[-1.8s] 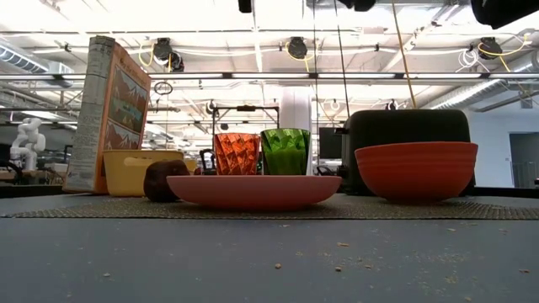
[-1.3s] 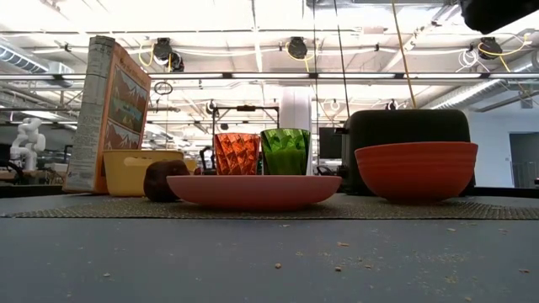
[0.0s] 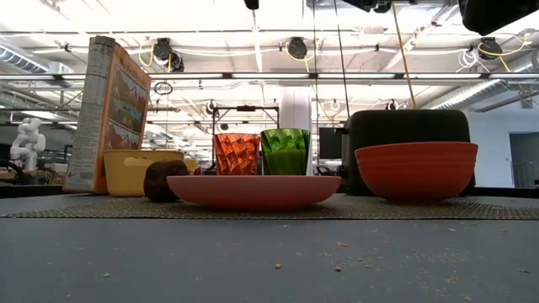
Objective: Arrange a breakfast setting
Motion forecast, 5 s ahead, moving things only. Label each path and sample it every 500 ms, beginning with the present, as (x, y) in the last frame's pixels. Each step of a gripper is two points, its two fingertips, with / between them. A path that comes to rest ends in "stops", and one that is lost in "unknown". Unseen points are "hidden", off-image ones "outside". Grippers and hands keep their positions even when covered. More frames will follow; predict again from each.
gold spoon: hidden hidden hidden (336, 5) (335, 7) (341, 14) (366, 34) (384, 53) (370, 47) (358, 55) (357, 51)
robot's left gripper: outside outside outside outside outside (293, 24)/(299, 7) (282, 44)/(284, 26) outside (327, 25)/outside (327, 71)/(335, 41) (323, 67)/(326, 53)
robot's right gripper: outside outside outside (318, 5)/(319, 6) (317, 11)/(318, 12) (332, 20)/(333, 21) (369, 31)/(369, 33) (414, 68)/(413, 71) (390, 58)/(389, 62) (376, 65)/(375, 68) (375, 64)/(374, 69)

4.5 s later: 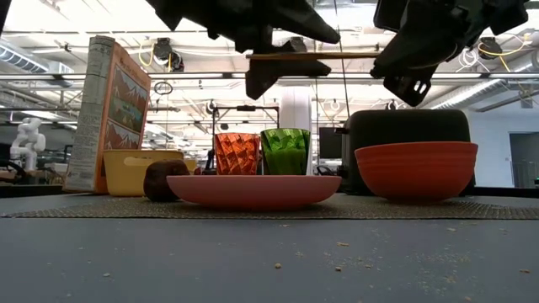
robot's left gripper: (327, 71)/(335, 41) (323, 67)/(326, 53) (324, 61)/(324, 59) (324, 62)/(324, 59) (324, 61)/(324, 59) (349, 5)/(349, 2) outside outside outside outside outside
robot's right gripper: (376, 65)/(375, 68) (375, 64)/(374, 69) (368, 53)/(366, 62) (363, 38)/(359, 51) outside/(346, 20) outside outside outside outside outside outside

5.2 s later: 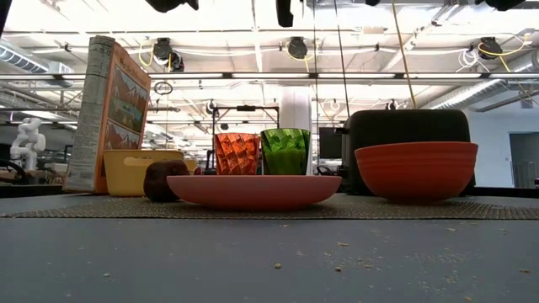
gold spoon: hidden hidden (486, 70) (491, 99) (496, 125) (502, 161) (505, 195) (504, 199) stops
robot's left gripper: outside (347, 24)/(356, 2) (347, 25)/(355, 3) (347, 25)/(355, 3) (347, 25)/(355, 3) (347, 25)/(355, 3) (346, 27)/(355, 6) (346, 28)/(355, 6) (346, 28)/(355, 7) (344, 35)/(353, 15) (343, 33)/(352, 13)
robot's right gripper: outside outside (458, 57)/(458, 59) (483, 105)/(484, 106) (494, 135)/(495, 135) (502, 168)/(504, 168) (511, 202)/(513, 203) (514, 206)/(520, 208) (509, 204)/(524, 209) (512, 193)/(524, 198) (497, 164)/(507, 172)

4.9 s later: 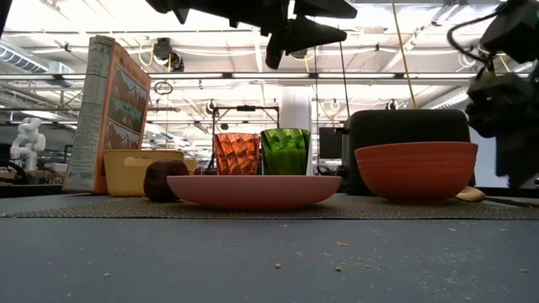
robot's left gripper: (344, 35)/(353, 15) outside outside outside outside (114, 8)/outside (134, 50)/(128, 42) (139, 79)/(137, 74) stops
robot's right gripper: (505, 173)/(516, 181) (465, 114)/(470, 126) (447, 76)/(447, 90) (436, 20)/(431, 35) outside outside outside (394, 8)/(392, 15) (390, 23)/(390, 23) (403, 30)/(403, 30) (408, 46)/(407, 46)

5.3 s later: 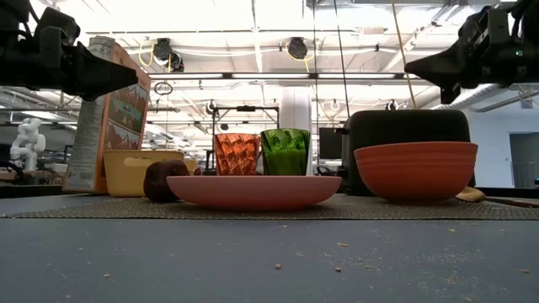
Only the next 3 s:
robot's right gripper: (408, 66)/(408, 66) (407, 80)/(407, 80) (409, 101)/(409, 101) (407, 85)/(407, 86) stops

